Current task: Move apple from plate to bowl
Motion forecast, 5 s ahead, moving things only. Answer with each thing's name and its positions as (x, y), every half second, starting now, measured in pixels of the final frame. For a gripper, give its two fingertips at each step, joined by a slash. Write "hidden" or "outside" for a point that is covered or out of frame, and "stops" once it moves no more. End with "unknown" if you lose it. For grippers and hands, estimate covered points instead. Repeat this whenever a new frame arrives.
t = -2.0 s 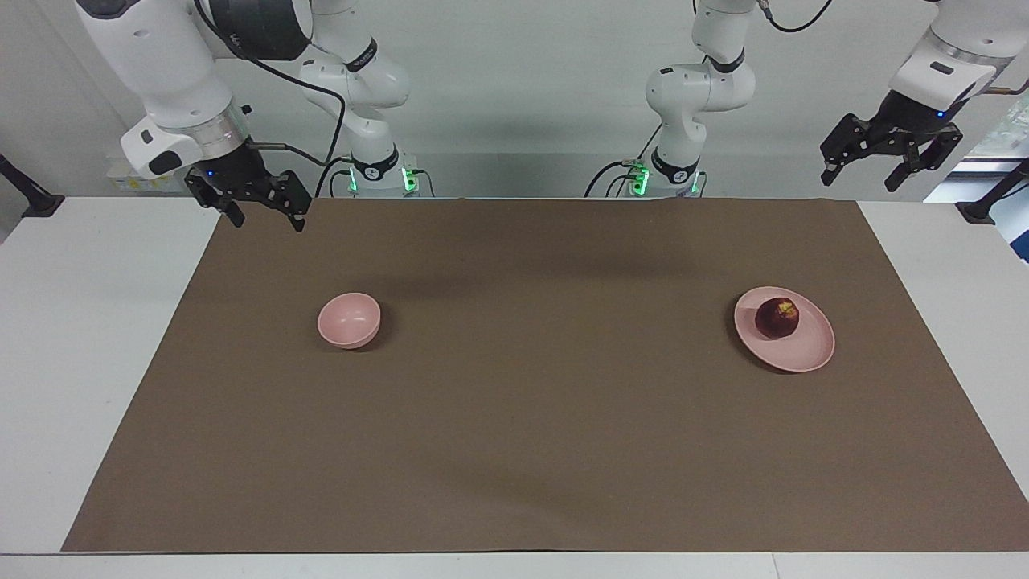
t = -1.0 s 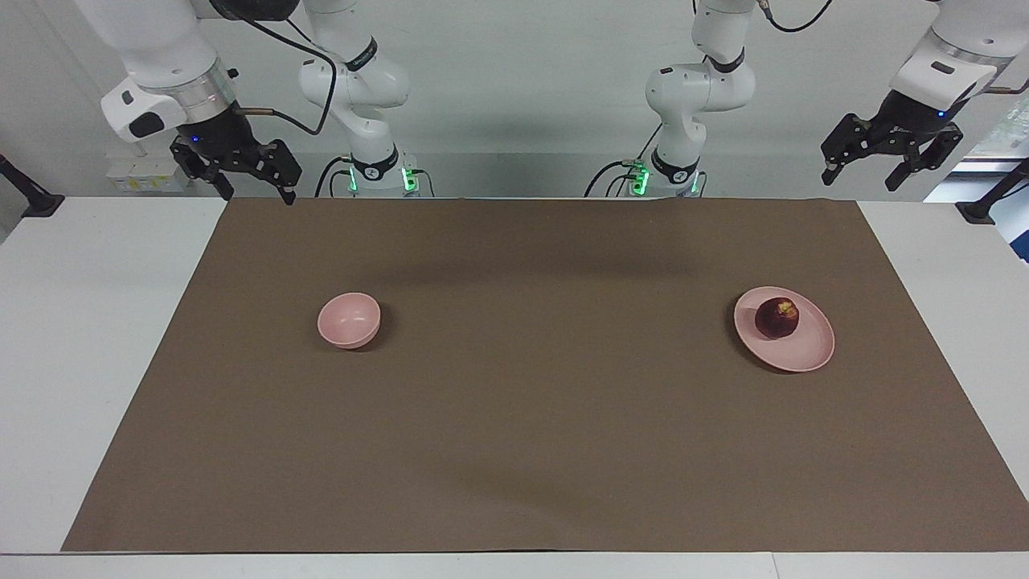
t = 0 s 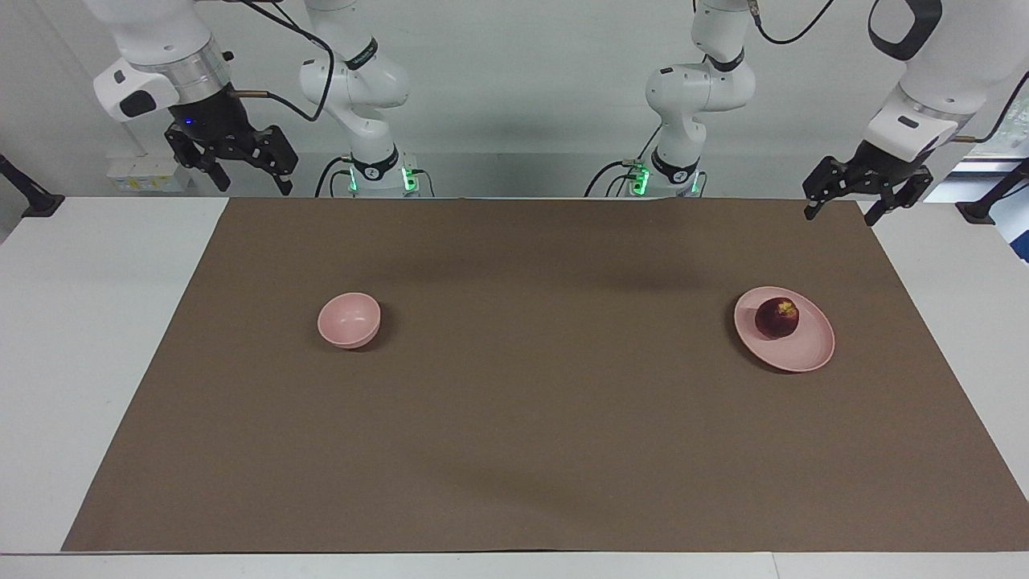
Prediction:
dark red apple: (778, 317) (778, 317) (778, 317) (778, 317) (778, 317) (780, 316) (785, 313) (738, 307) (682, 302) (630, 293) (594, 286)
robot's left gripper: (811, 217)/(867, 222) (790, 262)/(840, 266) (775, 289)/(821, 292) (760, 302)/(802, 305) (756, 310)/(795, 313) (764, 313)/(790, 314) (770, 307)/(797, 309) (764, 298)/(792, 300) (670, 292)/(696, 295) (615, 287)/(640, 289) (573, 278)/(599, 282)
robot's right gripper: (228, 187)/(286, 191) (244, 208)/(300, 212) (290, 231)/(341, 238) (314, 248)/(362, 256) (331, 248)/(379, 256) (333, 248)/(381, 255) (346, 247)/(392, 257) (398, 243)/(438, 255) (463, 245)/(494, 263) (507, 253)/(529, 279) (540, 267)/(553, 300)

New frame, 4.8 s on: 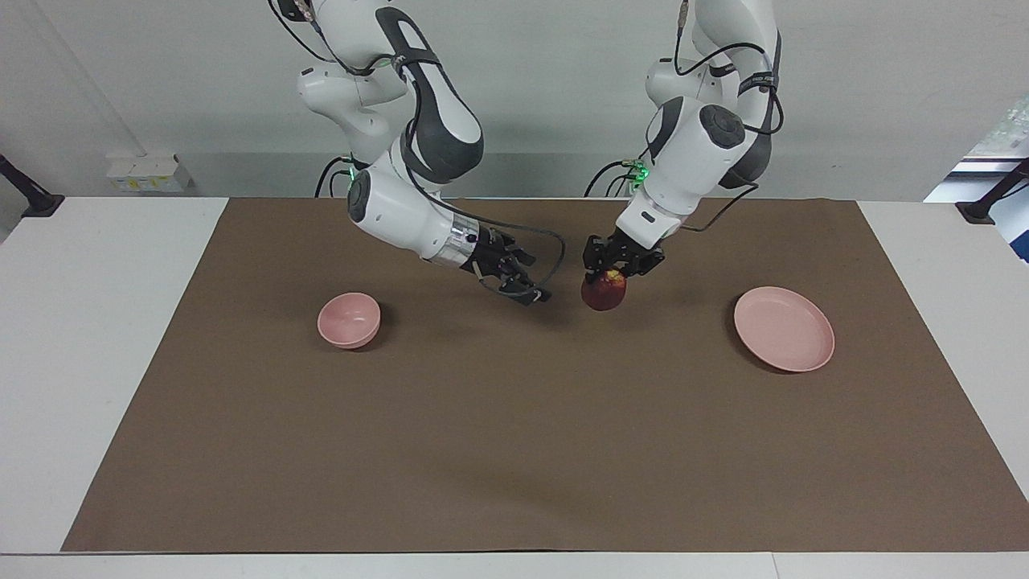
dark red apple: (605, 289) (576, 279) (561, 273) (555, 270) (523, 260) (469, 263) (389, 280) (357, 294) (346, 307) (347, 322) (347, 322)
robot's left gripper: (587, 281)/(613, 284) (550, 273)/(576, 276) (543, 270)/(569, 274) (540, 268)/(582, 274) (580, 277)/(625, 281) (679, 291)/(731, 298) (783, 248)/(844, 255) (830, 211)/(894, 217) (823, 208)/(886, 215) stops
robot's right gripper: (533, 263)/(547, 295) (554, 269)/(568, 302) (558, 273)/(570, 299) (555, 273)/(568, 296) (517, 268)/(535, 288) (461, 265)/(488, 278) (380, 287)/(413, 290) (326, 306)/(361, 302) (335, 320)/(369, 316) (325, 326)/(369, 320) (296, 318)/(344, 317)

